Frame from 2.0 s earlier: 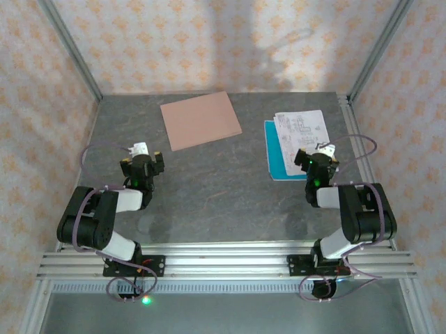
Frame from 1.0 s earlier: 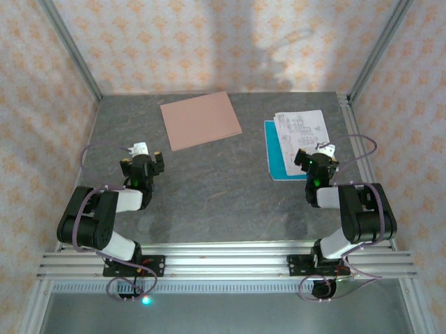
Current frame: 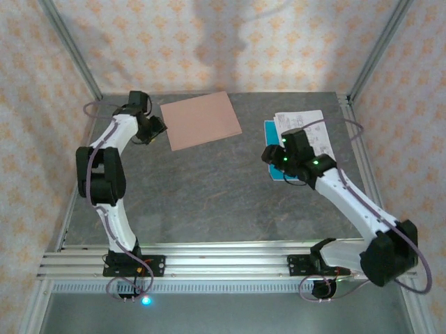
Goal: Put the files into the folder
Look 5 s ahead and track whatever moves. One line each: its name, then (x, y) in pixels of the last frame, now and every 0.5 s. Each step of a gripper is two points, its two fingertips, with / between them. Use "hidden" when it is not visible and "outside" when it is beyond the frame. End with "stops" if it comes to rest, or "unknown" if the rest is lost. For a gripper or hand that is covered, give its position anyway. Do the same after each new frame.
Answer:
pinkish-brown folder: (201, 120) (201, 120) (197, 129) (210, 154) (217, 166) stops
robot's left gripper: (154, 137)/(163, 130) (181, 138)/(187, 135) (180, 157)/(183, 154) (218, 188)/(221, 184) (195, 188)/(204, 175) (180, 196)/(191, 184) (182, 197)/(193, 185) (184, 195)/(195, 184) (185, 193)/(197, 182) (188, 193)/(199, 183) (190, 191)/(202, 181)
robot's right gripper: (267, 155)/(280, 162) (260, 158)/(272, 164) (262, 155)/(274, 162) (263, 168)/(274, 175) (243, 175)/(255, 181) (229, 172)/(242, 178) stops

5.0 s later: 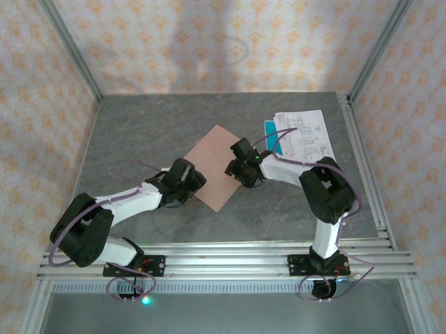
robot's left gripper: (190, 191)/(202, 181) (187, 193)/(198, 182) (189, 191)/(198, 182) (192, 187)/(199, 179) (189, 189)/(199, 179) (187, 182)/(197, 173) (183, 183)/(194, 173) (186, 182)/(195, 174) (187, 179)/(195, 172) (192, 180)/(199, 173) (198, 182)/(204, 175)

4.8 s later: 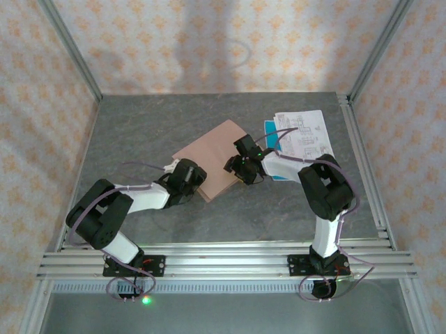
pinkish-brown folder: (218, 159) (217, 159) (217, 159) (216, 159) (218, 160) (222, 161) (222, 163) (224, 164) (218, 164) (196, 162) (184, 161)
robot's left gripper: (196, 180)/(202, 173) (199, 179)/(202, 175) (202, 172)/(202, 172) (200, 175)/(200, 175) (192, 181)/(201, 171) (204, 164)/(222, 171) (210, 166)/(222, 177) (214, 169)/(214, 169) (196, 163)/(196, 163) (174, 164)/(174, 164) (168, 166)/(168, 166)
robot's right gripper: (228, 171)/(240, 178) (228, 170)/(239, 177) (229, 166)/(241, 176) (232, 166)/(237, 171) (233, 158)/(233, 158) (231, 148)/(231, 148) (231, 150)/(231, 150) (227, 147)/(232, 150) (248, 142)/(257, 152) (232, 175)/(235, 177) (233, 175)/(237, 177)

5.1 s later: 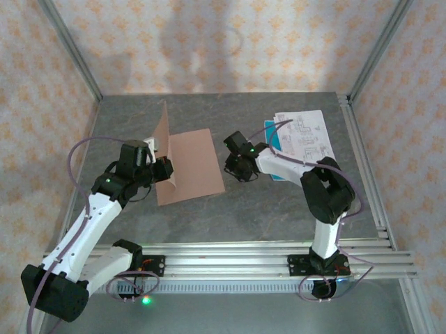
pinkish-brown folder: (183, 161) (188, 161) (191, 166) (194, 170) (194, 171) (194, 171) (194, 171) (195, 170) (195, 169) (197, 170) (199, 173)
white sheet with drawings: (305, 142) (305, 142) (305, 142) (305, 142) (305, 142) (305, 142) (305, 142) (305, 142) (305, 142) (304, 144) (295, 152)
white sheet with drawings: (304, 143) (304, 143) (304, 143) (304, 143) (304, 143) (304, 143) (304, 143) (304, 143) (304, 143) (302, 145) (293, 153)
blue sheet with white border: (292, 150) (292, 150) (292, 150) (292, 150) (292, 150) (292, 150) (292, 150) (292, 150) (292, 150) (291, 151) (282, 158)
robot's left gripper: (171, 166)/(171, 166) (176, 165)/(176, 165) (154, 172)/(157, 172) (123, 179)/(139, 167) (184, 175)/(194, 172) (199, 179)/(213, 178) (199, 181)/(210, 181) (203, 180)/(212, 181) (205, 177)/(213, 179) (212, 180)/(215, 181) (218, 179)/(221, 181)
robot's right gripper: (230, 171)/(233, 173) (208, 172)/(211, 174) (234, 173)/(236, 175) (237, 174)/(239, 176) (253, 165)/(261, 168) (270, 166)/(279, 166) (269, 173)/(276, 172) (270, 175)/(275, 174) (272, 176)/(273, 176) (269, 176)/(269, 176) (257, 180)/(257, 180)

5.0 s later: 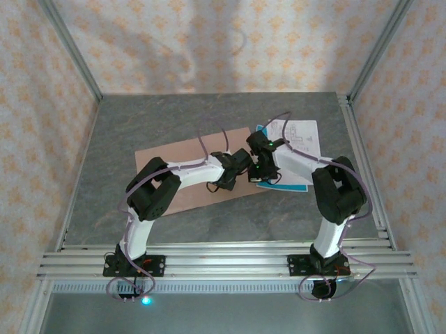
pinkish-brown folder: (199, 173) (201, 173) (201, 173) (205, 172) (220, 174) (229, 175) (230, 175) (223, 173) stops
white sheet with drawings: (295, 152) (292, 154) (291, 154) (287, 154) (283, 160) (282, 164) (281, 165) (265, 177) (261, 180) stops
white sheet with drawings: (293, 153) (291, 156) (290, 156) (286, 156) (282, 161) (281, 164) (280, 165) (264, 178) (260, 181) stops
blue sheet with white border: (282, 158) (277, 161) (277, 161) (278, 162) (282, 166) (286, 168) (285, 169) (272, 180) (268, 182) stops
robot's left gripper: (218, 179)/(221, 181) (211, 165)/(225, 168) (183, 162)/(194, 160) (199, 163)/(209, 162) (212, 163)/(222, 162) (220, 165)/(231, 165) (219, 165)/(230, 165) (209, 162)/(220, 161) (215, 158)/(227, 156) (236, 184)/(249, 181) (235, 189)/(247, 186)
robot's right gripper: (256, 180)/(256, 180) (257, 169)/(268, 171) (297, 160)/(302, 164) (286, 162)/(292, 165) (278, 166)/(284, 168) (301, 158)/(308, 163) (299, 152)/(305, 156) (277, 164)/(285, 168) (279, 159)/(287, 165) (277, 181)/(284, 187) (276, 184)/(283, 190)

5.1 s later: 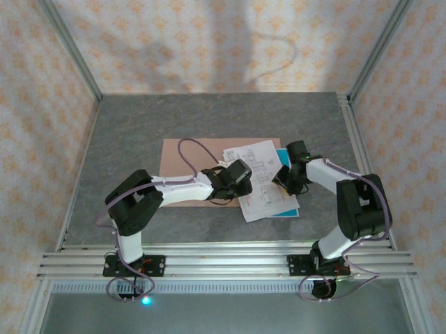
white sheet with drawings: (261, 180) (260, 179) (260, 179) (260, 179) (263, 178) (258, 174) (229, 173) (216, 174) stops
robot's left gripper: (235, 190)/(247, 187) (236, 191)/(247, 187) (237, 192)/(247, 189) (240, 192)/(245, 190) (245, 189)/(245, 189) (247, 184)/(247, 184) (209, 182)/(209, 182) (195, 185)/(195, 185) stops
robot's right gripper: (276, 184)/(283, 190) (276, 184)/(282, 189) (275, 183)/(282, 189) (275, 183)/(282, 189) (275, 179)/(284, 187) (281, 162)/(291, 171) (271, 166)/(280, 174) (238, 157)/(248, 162) (230, 154)/(240, 159) (227, 158)/(236, 163) (225, 157)/(233, 161)

